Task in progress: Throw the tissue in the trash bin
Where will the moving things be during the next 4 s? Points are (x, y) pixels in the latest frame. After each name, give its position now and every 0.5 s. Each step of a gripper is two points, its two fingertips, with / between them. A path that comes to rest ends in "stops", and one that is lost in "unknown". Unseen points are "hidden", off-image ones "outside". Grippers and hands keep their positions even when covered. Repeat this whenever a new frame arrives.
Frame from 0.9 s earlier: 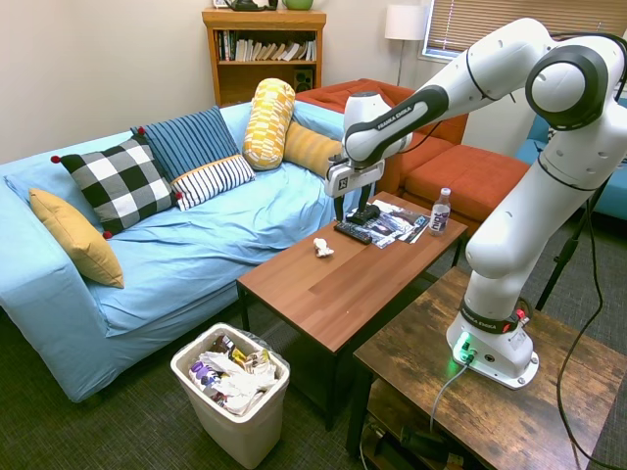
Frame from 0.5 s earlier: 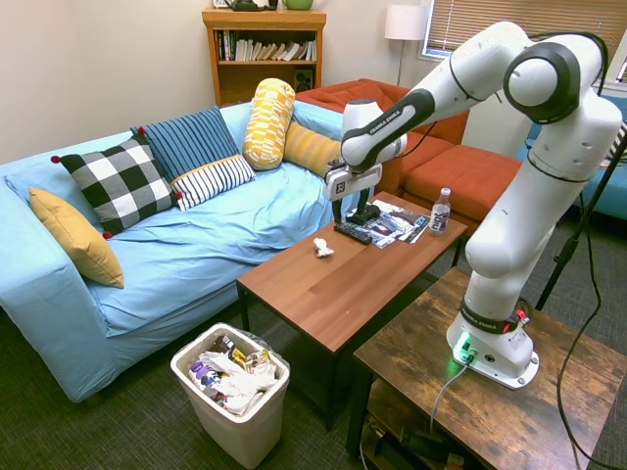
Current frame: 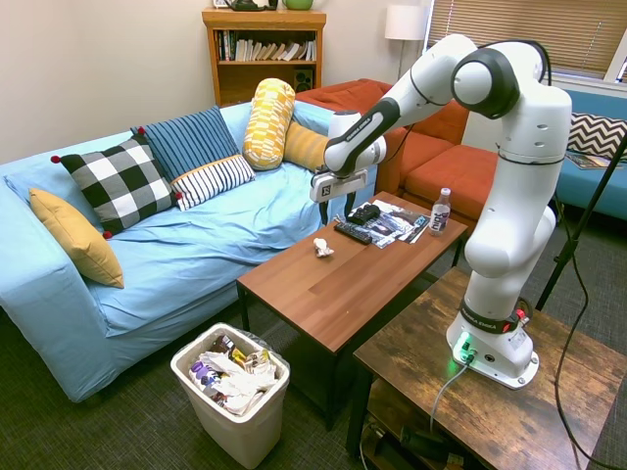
crumpled white tissue: (322, 248) (322, 248) (322, 248) (322, 248) (322, 248) (320, 249) (308, 239) (256, 251) (225, 296)
robot gripper: (325, 224)/(347, 216) (311, 228)/(332, 220) (311, 239)/(330, 231) (312, 248)/(331, 241) (313, 252)/(329, 246) (314, 252)/(324, 248) (303, 240)/(308, 238) (252, 253)/(255, 251) (219, 299)/(222, 295)

